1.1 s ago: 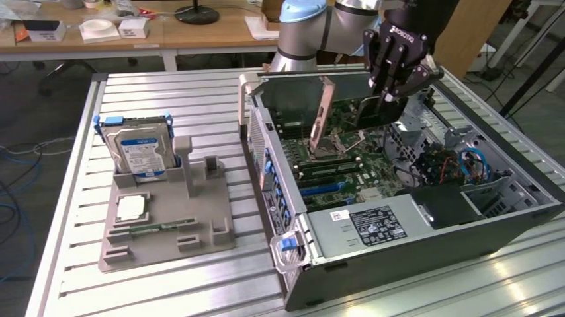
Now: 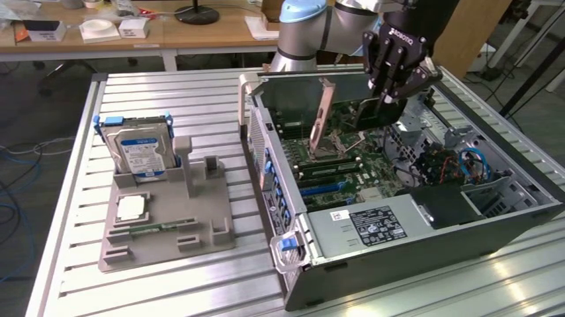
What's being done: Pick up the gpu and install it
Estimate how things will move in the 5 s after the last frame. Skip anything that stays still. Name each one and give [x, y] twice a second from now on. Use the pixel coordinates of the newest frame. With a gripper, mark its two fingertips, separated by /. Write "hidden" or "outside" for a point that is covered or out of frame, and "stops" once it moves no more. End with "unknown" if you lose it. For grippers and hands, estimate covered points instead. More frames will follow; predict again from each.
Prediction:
graphics card with black heatsink: [358, 115] [358, 117] [357, 119] [356, 122] [354, 124] [353, 126] [352, 129] [351, 131] stops
gripper: [371, 107]/[378, 113] [371, 109]/[377, 115] [370, 111]/[376, 117] [369, 113]/[375, 119] [368, 116]/[373, 122] [367, 118]/[372, 125] [366, 121]/[371, 127] [365, 124]/[370, 130] stops

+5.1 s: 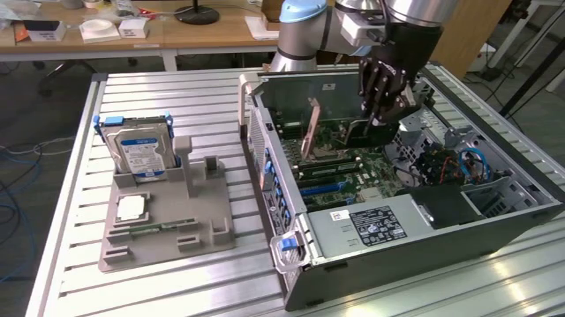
graphics card with black heatsink: [350, 134] [349, 137] [348, 140] [348, 142] stops
gripper: [364, 127]/[368, 134] [363, 130]/[367, 137] [362, 134]/[366, 140] [361, 136]/[366, 142] stops

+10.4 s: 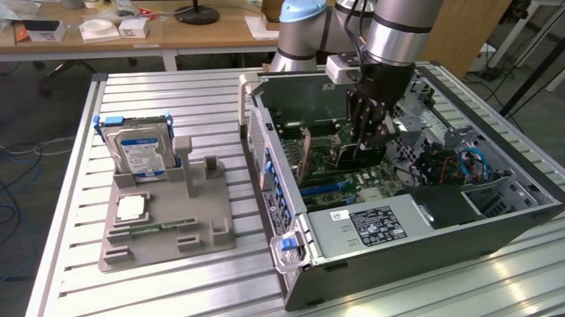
graphics card with black heatsink: [343, 158] [343, 159] [343, 160] [343, 160] [342, 161] [341, 162] [339, 163] [337, 164] stops
gripper: [354, 150]/[358, 156] [354, 152]/[358, 158] [354, 153]/[358, 159] [354, 152]/[358, 159] [354, 152]/[358, 159] [353, 154]/[356, 160] [351, 155]/[354, 162] [348, 156]/[351, 163] [346, 157]/[350, 163] stops

